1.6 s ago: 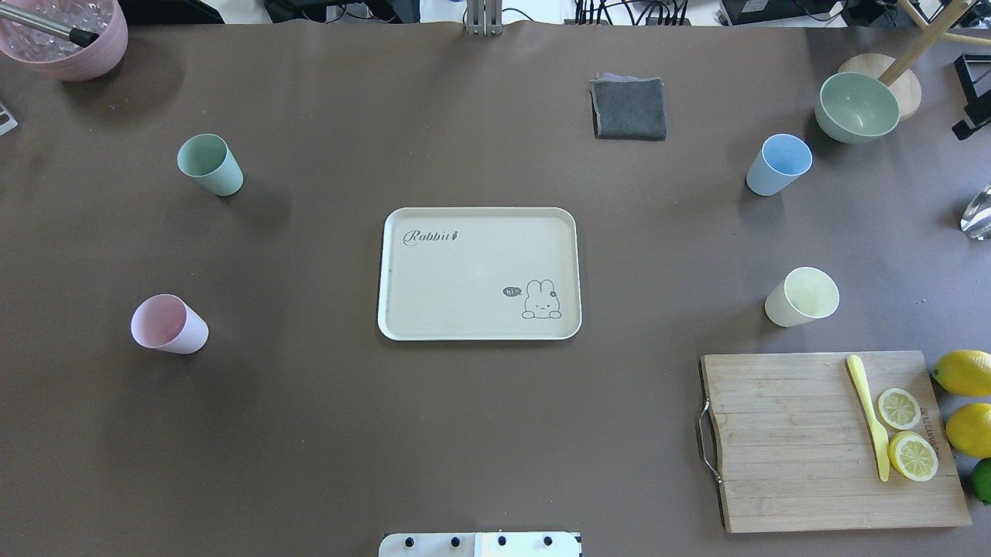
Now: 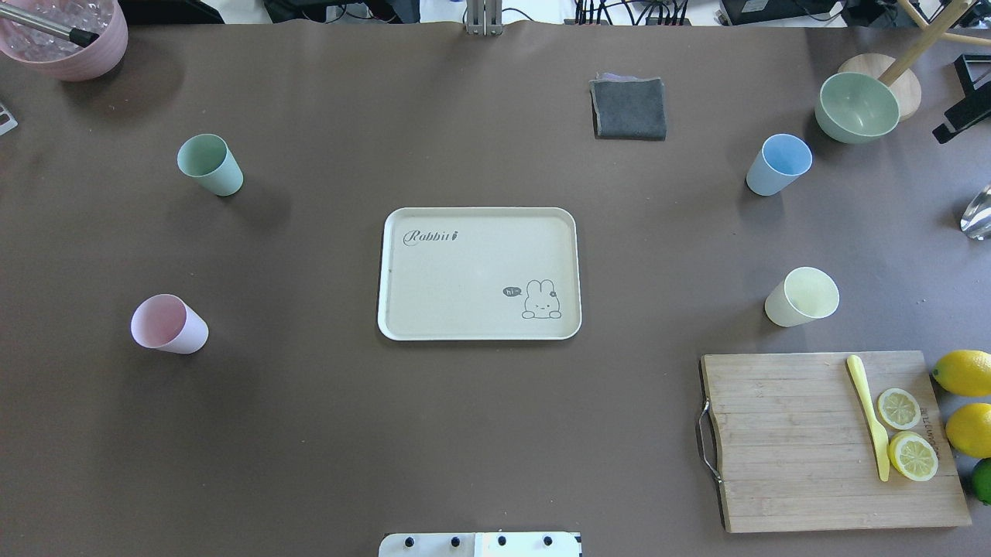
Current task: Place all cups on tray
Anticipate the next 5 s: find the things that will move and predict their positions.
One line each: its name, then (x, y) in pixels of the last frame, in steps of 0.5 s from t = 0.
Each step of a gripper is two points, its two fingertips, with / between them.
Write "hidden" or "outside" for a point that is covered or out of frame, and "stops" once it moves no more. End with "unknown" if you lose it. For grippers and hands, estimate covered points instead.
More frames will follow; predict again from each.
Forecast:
pale yellow cup: (802, 297) (802, 297) (802, 297) (802, 297) (802, 297) (802, 297) (801, 296) (762, 274) (661, 235) (581, 254) (558, 278)
pink cup: (169, 323) (169, 323) (169, 323) (169, 323) (169, 323) (169, 323) (169, 323) (169, 323) (169, 323) (169, 323) (195, 309)
robot's left gripper: outside outside outside outside outside/(31, 194) outside/(35, 193) outside/(45, 197) (37, 247)/(88, 243) (61, 307)/(113, 309) (102, 324)/(151, 325) (147, 324)/(158, 324)
robot's right gripper: (941, 139)/outside (923, 163)/(976, 141) (913, 173)/(966, 151) (867, 206)/(921, 190) (834, 261)/(883, 246) (815, 287)/(857, 273) (811, 286)/(832, 279) (784, 267)/(786, 267) (680, 231)/(682, 231) (591, 250)/(593, 249) (577, 274)/(579, 274)

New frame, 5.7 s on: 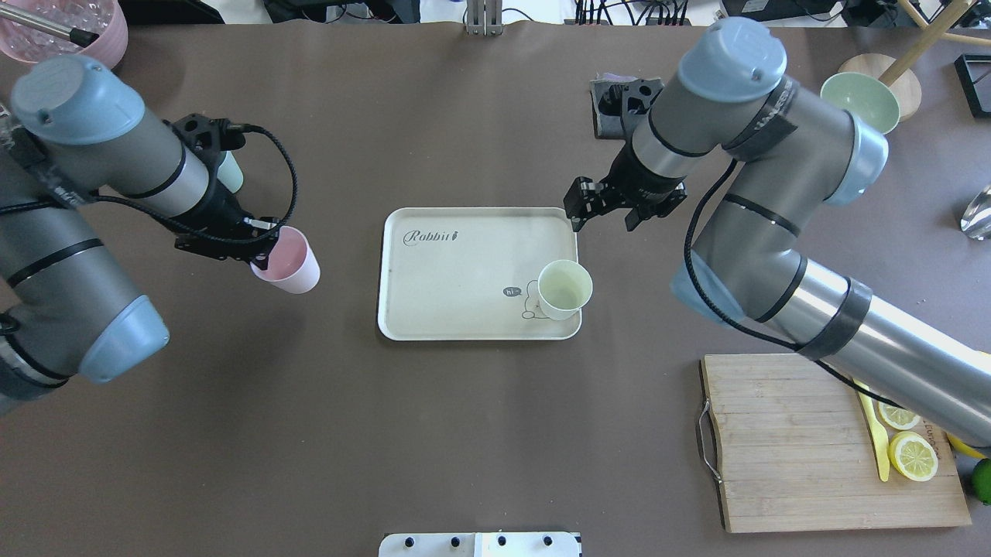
pink cup: (285, 260) (343, 267) (401, 275) (413, 278) stops
blue cup: hidden hidden (779, 164) (779, 164) (772, 163) (716, 159) (637, 167) (591, 202) (550, 235) stops
green cup: (211, 164) (211, 164) (211, 164) hidden hidden (211, 164) (214, 164) (222, 162) (238, 160) (334, 152) (376, 191)
robot's left gripper: (264, 265)/(265, 265) (365, 266)/(367, 266) (391, 277)/(393, 276) (377, 275)/(411, 271) (296, 213)/(357, 208) (145, 139)/(206, 145) (117, 127)/(174, 131) (158, 160)/(208, 162) (214, 153)/(220, 153) (303, 147)/(304, 147) (383, 208)/(385, 207)
robot's right gripper: (579, 229)/(623, 227) (688, 155)/(743, 151) (762, 139)/(813, 132) (787, 157)/(832, 150) (793, 174)/(816, 170) (742, 153)/(744, 153) (637, 174)/(639, 175) (584, 222)/(586, 222) (571, 239)/(573, 239) (561, 219)/(595, 221) (619, 166)/(673, 170)

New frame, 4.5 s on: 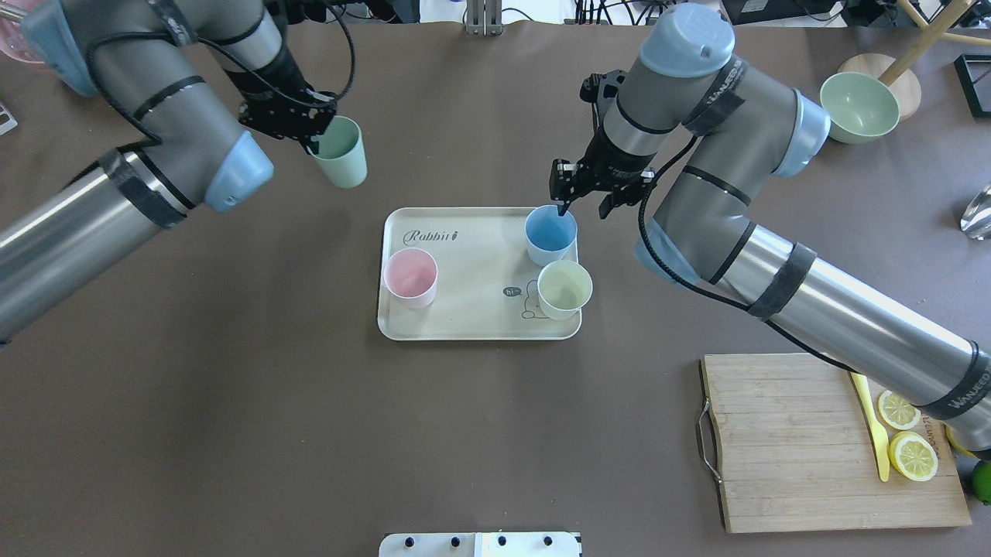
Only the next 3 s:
green cup: (339, 152) (378, 193) (417, 234) stops
robot's left gripper: (309, 150)/(311, 149) (385, 210)/(387, 210) (389, 227)/(409, 225) (308, 178)/(367, 173) (108, 129)/(170, 140) outside outside
robot's right gripper: (562, 216)/(598, 218) (625, 165)/(679, 168) (713, 151)/(766, 152) (759, 136)/(812, 136) (830, 121)/(885, 114) (893, 121)/(947, 111) (914, 128)/(969, 118)

